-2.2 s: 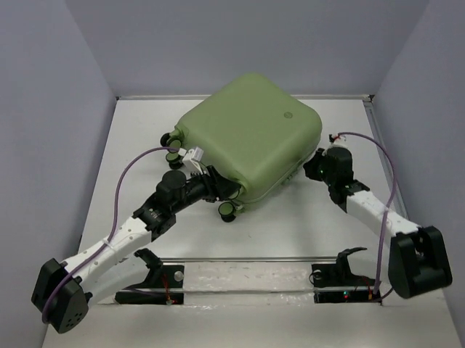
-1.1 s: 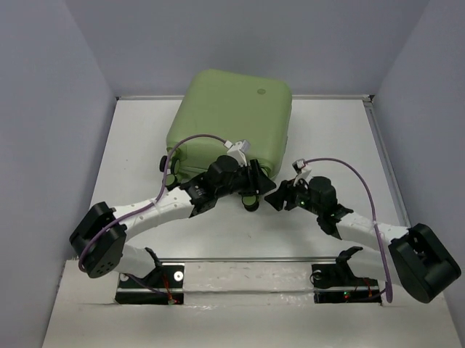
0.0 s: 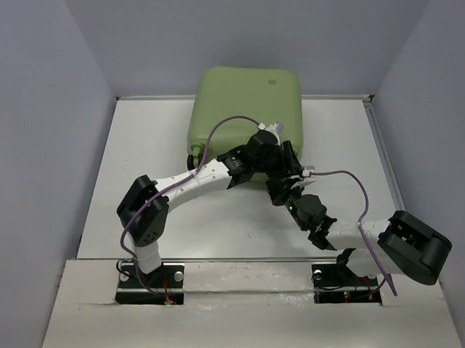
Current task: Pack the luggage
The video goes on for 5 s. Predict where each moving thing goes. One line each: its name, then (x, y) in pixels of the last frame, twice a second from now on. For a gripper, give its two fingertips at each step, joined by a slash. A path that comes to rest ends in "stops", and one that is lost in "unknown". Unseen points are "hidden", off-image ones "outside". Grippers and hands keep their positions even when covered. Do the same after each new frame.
green hard-shell suitcase: (246, 125) (251, 123) (251, 123) (251, 123) (251, 123) (249, 131) stops
robot's left gripper: (294, 174)/(306, 172) (263, 143)/(281, 153) (186, 172)/(211, 171) (186, 161)/(208, 162) (195, 160)/(209, 160) (199, 171)/(211, 169) (203, 178)/(213, 174) (205, 179)/(215, 175) (205, 179)/(215, 175) (206, 177)/(217, 173) (211, 179)/(221, 175)
robot's right gripper: (265, 182)/(265, 182) (265, 180)/(265, 180) (264, 188)/(264, 188) (265, 191)/(268, 190) (267, 195)/(277, 193) (278, 184)/(291, 182) (274, 183)/(287, 180) (272, 181)/(284, 179) (272, 178)/(282, 176) (257, 184)/(261, 183) (267, 189)/(271, 188)

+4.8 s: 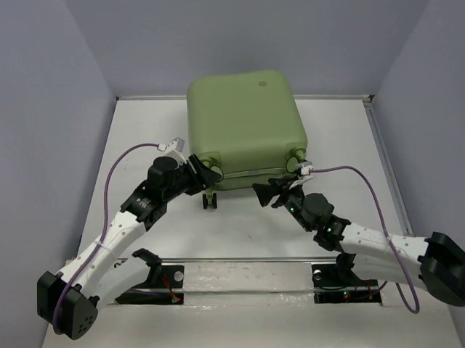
green hard-shell suitcase: (246, 133) (248, 132) (248, 132) (246, 131) (247, 131) (253, 132) (256, 135) (259, 135) (258, 133) stops
robot's left gripper: (210, 179)/(221, 175) (211, 178)/(222, 174) (212, 178)/(223, 174) (213, 177)/(223, 173) (213, 177)/(224, 173) (223, 180)/(232, 175) (220, 182)/(228, 176) (230, 178)/(240, 171) (227, 174)/(237, 166) (205, 171)/(216, 166) (207, 189)/(212, 188)
robot's right gripper: (254, 183)/(268, 179) (278, 193)/(287, 194) (278, 178)/(287, 177) (282, 170)/(284, 170) (270, 175)/(270, 175) (207, 187)/(207, 187) (207, 202)/(214, 199) (227, 201)/(245, 192) (213, 178)/(231, 170) (212, 168)/(225, 164) (215, 169)/(228, 164)

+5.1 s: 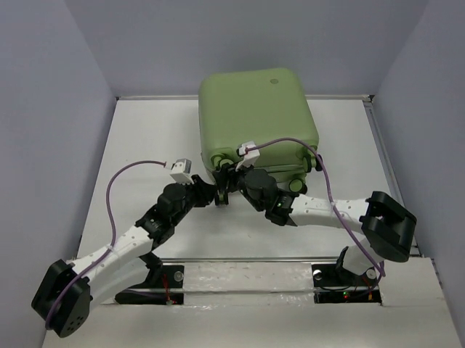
green hard-shell suitcase: (259, 130) (259, 130) (260, 129) (261, 128) (262, 128) (263, 128) (267, 137) (267, 140) (263, 137) (264, 135) (263, 143)
robot's left gripper: (211, 186)/(216, 186) (214, 178)/(221, 178) (211, 175)/(220, 175) (214, 174)/(221, 174) (217, 173)/(228, 175) (227, 175)/(227, 175) (231, 186)/(231, 186) (217, 180)/(217, 180) (226, 198)/(240, 204) (229, 190)/(236, 192) (225, 193)/(225, 193)
robot's right gripper: (215, 168)/(228, 164) (212, 170)/(226, 165) (214, 169)/(227, 164) (215, 169)/(228, 164) (220, 167)/(234, 163) (220, 169)/(233, 164) (245, 185)/(258, 180) (254, 193)/(267, 188) (236, 190)/(249, 183) (233, 189)/(245, 183) (241, 191)/(254, 186)

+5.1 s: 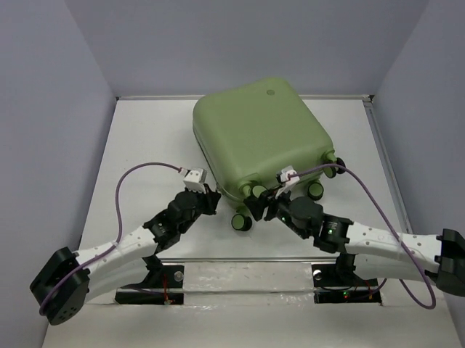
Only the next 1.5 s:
green hard-shell suitcase: (263, 145) (264, 144) (252, 145) (247, 148)
robot's left gripper: (219, 192)/(219, 192) (197, 180)/(211, 178) (140, 148)/(158, 145) (133, 167)/(154, 164)
robot's right gripper: (246, 197)/(259, 191) (248, 197)/(261, 192) (203, 202)/(225, 186) (281, 185)/(299, 173)

